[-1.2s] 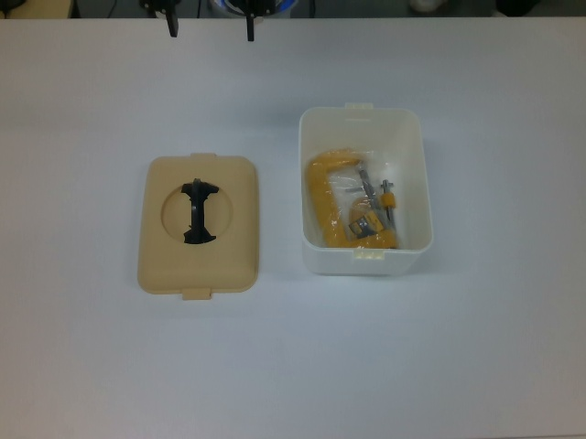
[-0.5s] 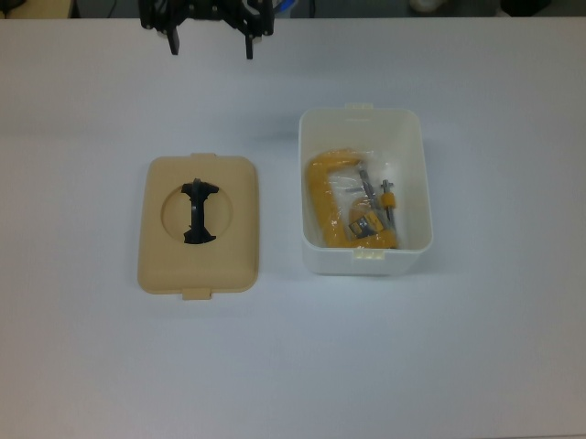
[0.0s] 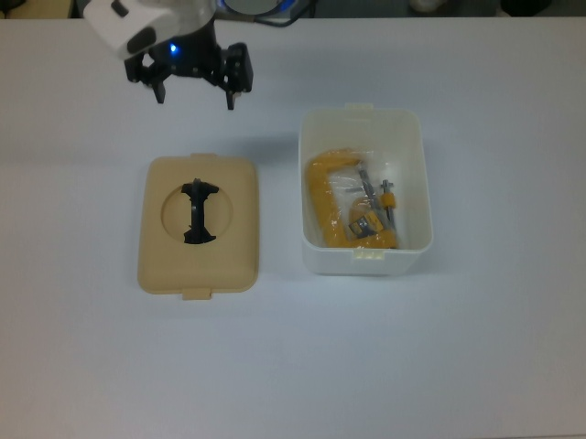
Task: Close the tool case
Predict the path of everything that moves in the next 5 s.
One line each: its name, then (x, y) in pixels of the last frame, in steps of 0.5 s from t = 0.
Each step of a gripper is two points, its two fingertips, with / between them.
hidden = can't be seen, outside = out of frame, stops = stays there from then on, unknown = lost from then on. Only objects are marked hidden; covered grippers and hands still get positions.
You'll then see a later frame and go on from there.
tan lid with black handle: (199, 225) (199, 225) (199, 225) (199, 225) (199, 225) (199, 225) (199, 225) (199, 225) (200, 225) (190, 206) (213, 167)
gripper: (166, 100)/(229, 106) (148, 152)/(208, 160) (155, 192)/(211, 199) (163, 194)/(217, 200) (178, 210)/(215, 214) (178, 208)/(213, 212) (186, 203)/(211, 205) (188, 201)/(211, 202) (196, 202)/(202, 202) (186, 189)/(193, 189) (187, 112)/(195, 112)

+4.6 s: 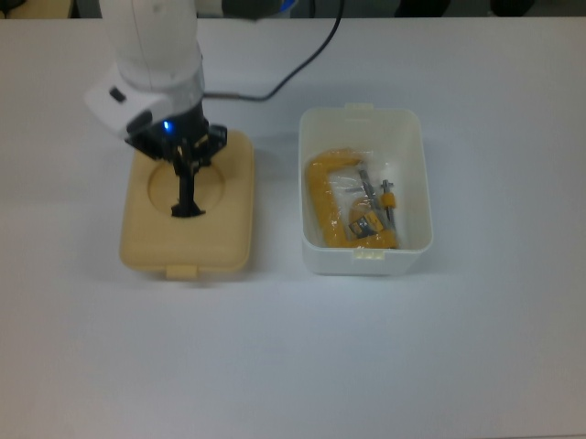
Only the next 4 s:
tan lid with black handle: (188, 200) (220, 158) (282, 142) (346, 152) (365, 169) (363, 177) stops
gripper: (183, 172)/(189, 173) (195, 107)/(202, 107) (274, 106)/(282, 105) (356, 115)/(363, 115) (366, 134)/(374, 134) (358, 143)/(382, 144) (324, 110)/(385, 113) (206, 30)/(278, 38) (172, 23)/(243, 33)

